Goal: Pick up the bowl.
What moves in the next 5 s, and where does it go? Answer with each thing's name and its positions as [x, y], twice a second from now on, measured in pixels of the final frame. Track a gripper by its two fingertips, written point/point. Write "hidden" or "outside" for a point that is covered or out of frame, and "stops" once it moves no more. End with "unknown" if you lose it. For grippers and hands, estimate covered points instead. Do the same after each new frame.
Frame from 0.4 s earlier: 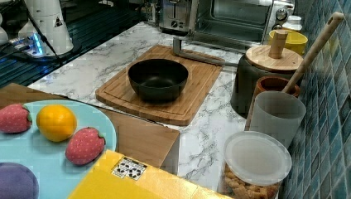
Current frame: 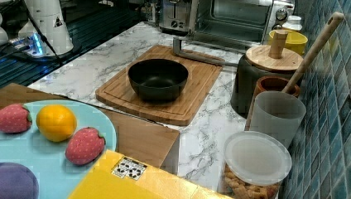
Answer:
black robot gripper: outside outside outside [149, 57]/[157, 57] [133, 63]/[149, 61] [124, 71]/[143, 68] [120, 79]/[138, 77] [122, 85]/[136, 83] [127, 91]/[135, 88] [128, 91]/[133, 88] [127, 87]/[132, 85]

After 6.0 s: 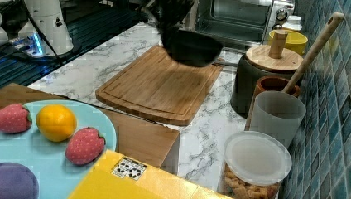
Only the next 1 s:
black bowl: [194, 48] [203, 32] [213, 15]
black robot gripper: [165, 49]/[169, 48] [175, 34]/[180, 33] [185, 18]/[190, 17]

